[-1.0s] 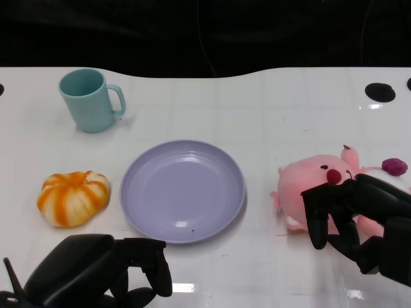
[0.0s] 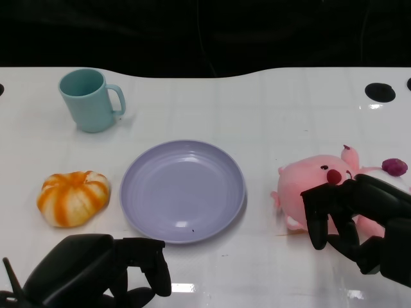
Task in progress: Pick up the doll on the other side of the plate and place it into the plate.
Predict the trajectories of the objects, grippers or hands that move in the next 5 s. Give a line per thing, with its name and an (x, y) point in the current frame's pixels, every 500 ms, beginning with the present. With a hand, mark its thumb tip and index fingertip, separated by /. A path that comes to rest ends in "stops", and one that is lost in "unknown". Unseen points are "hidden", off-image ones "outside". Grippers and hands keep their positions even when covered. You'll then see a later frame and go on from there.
pink plush doll: (351, 195) (351, 195) (351, 195) (351, 195) (351, 195) (350, 196) (346, 198) (342, 200) (340, 199) (320, 175) (265, 150)
hand on the left: (152, 291)/(164, 295) (151, 291)/(164, 295) (151, 289)/(164, 293) (155, 292)/(168, 296) (159, 292)/(172, 296) (161, 290)/(174, 295) (162, 289)/(175, 294) (162, 288)/(176, 293) (162, 288)/(176, 293) (162, 289)/(175, 293) (166, 293)/(179, 298)
hand on the right: (329, 238)/(319, 248) (311, 233)/(281, 220) (317, 227)/(281, 164) (330, 223)/(295, 144) (334, 214)/(300, 145) (327, 208)/(298, 153) (315, 205)/(294, 159) (304, 201)/(291, 165) (299, 197)/(291, 163) (288, 178)/(279, 135) (239, 157)/(227, 108)

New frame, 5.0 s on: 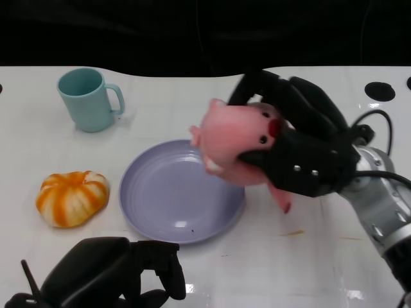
pink plush doll: (265, 150) (208, 141) (199, 154) (194, 170) (191, 179) stops
hand on the left: (166, 293)/(179, 298) (180, 291)/(193, 296) (185, 289)/(198, 294) (185, 289)/(198, 294) (184, 289)/(197, 294) (181, 288)/(194, 293) (178, 287)/(191, 292) (173, 291)/(186, 296) (167, 296)/(181, 301) (162, 300)/(175, 304) (159, 300)/(171, 304)
hand on the right: (239, 157)/(227, 108) (183, 152)/(163, 104) (173, 165)/(151, 117) (169, 172)/(141, 115) (182, 173)/(154, 110) (222, 186)/(191, 127) (262, 198)/(228, 144) (289, 216)/(262, 184) (312, 235)/(296, 228) (324, 248)/(314, 257) (322, 251)/(312, 259)

